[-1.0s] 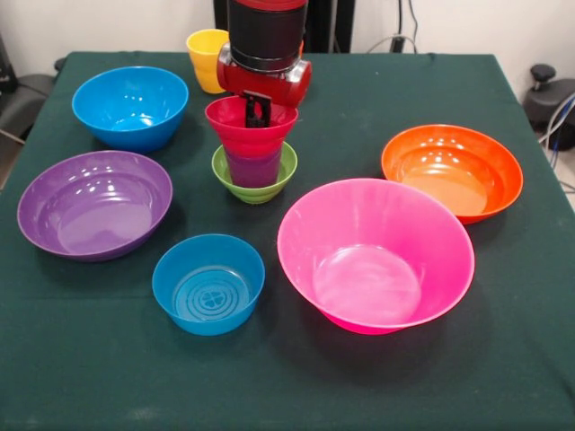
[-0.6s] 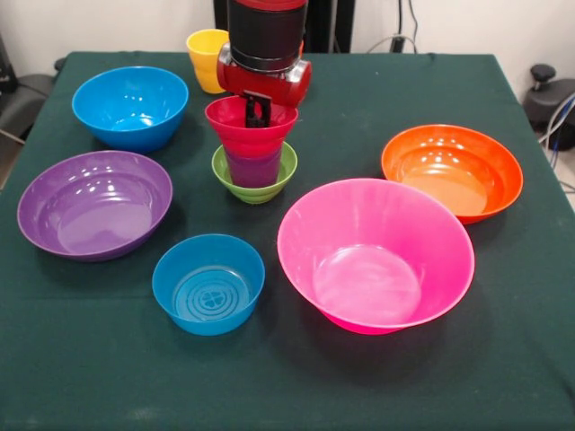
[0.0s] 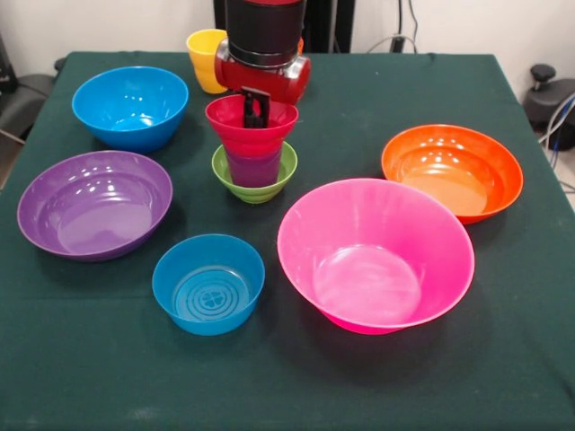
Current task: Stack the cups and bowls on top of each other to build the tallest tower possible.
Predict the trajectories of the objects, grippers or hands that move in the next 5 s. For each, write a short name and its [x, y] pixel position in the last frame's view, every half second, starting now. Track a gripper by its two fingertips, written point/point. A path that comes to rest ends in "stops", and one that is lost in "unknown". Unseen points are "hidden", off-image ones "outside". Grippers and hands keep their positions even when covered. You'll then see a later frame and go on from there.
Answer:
black two-finger gripper: [249, 127]/[262, 129] [231, 120]/[244, 123] [231, 91]/[244, 93] [233, 91]/[247, 93] [237, 93]/[251, 95] [253, 86]/[268, 88] [247, 58]/[261, 60] [203, 27]/[215, 30] [232, 12]/[242, 14] [256, 23]/[263, 22] [250, 47]/[253, 43]

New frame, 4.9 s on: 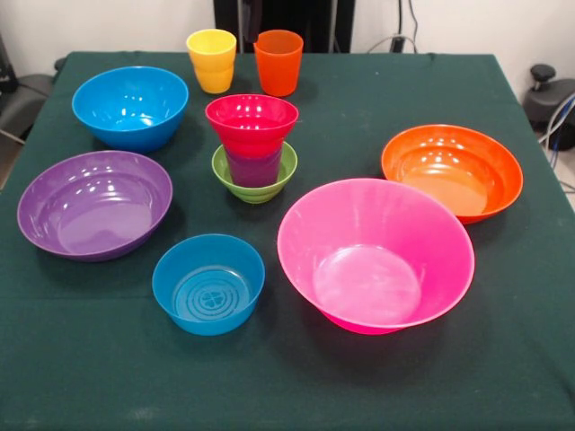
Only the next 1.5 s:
black two-finger gripper: [251, 42]/[254, 39] [249, 66]/[250, 60] [289, 62]/[287, 56] [314, 60]/[309, 53]

